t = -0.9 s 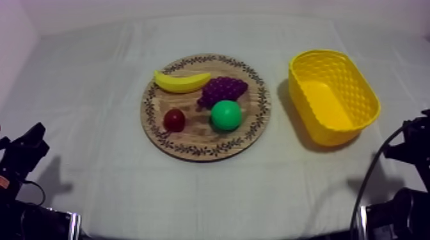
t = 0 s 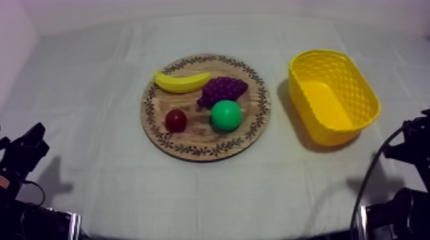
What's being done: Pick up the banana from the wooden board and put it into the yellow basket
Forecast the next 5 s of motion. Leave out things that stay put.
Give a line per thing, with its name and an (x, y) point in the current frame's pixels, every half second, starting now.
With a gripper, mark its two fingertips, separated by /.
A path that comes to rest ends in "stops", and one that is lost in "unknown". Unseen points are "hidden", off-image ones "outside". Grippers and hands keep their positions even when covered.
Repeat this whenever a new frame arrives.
robot's right gripper: (406, 124)/(407, 124) (405, 124)/(405, 124) (408, 85)/(409, 85) (391, 1)/(392, 1) outside (228, 3)/(228, 3) (198, 44)/(202, 32) (182, 75)/(191, 35) (179, 83)/(188, 47) (177, 96)/(185, 63) (182, 95)/(186, 76)

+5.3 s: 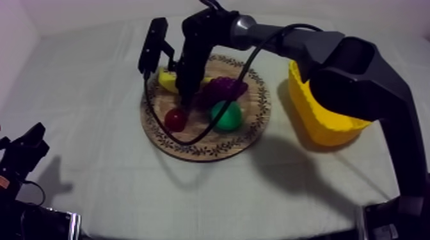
yellow toy banana: (185, 83) (188, 62) (248, 25) (308, 23) (327, 49) (326, 80) (326, 104) stops
robot's right gripper: (183, 93)/(185, 81) (186, 74)/(189, 61) (235, 29)/(241, 17) (305, 24)/(314, 15) (330, 64)/(340, 56) (333, 87)/(351, 76) (349, 73)/(371, 65) (384, 72)/(387, 71) (382, 118)/(382, 118) (391, 121)/(391, 121) (392, 121)/(392, 121)

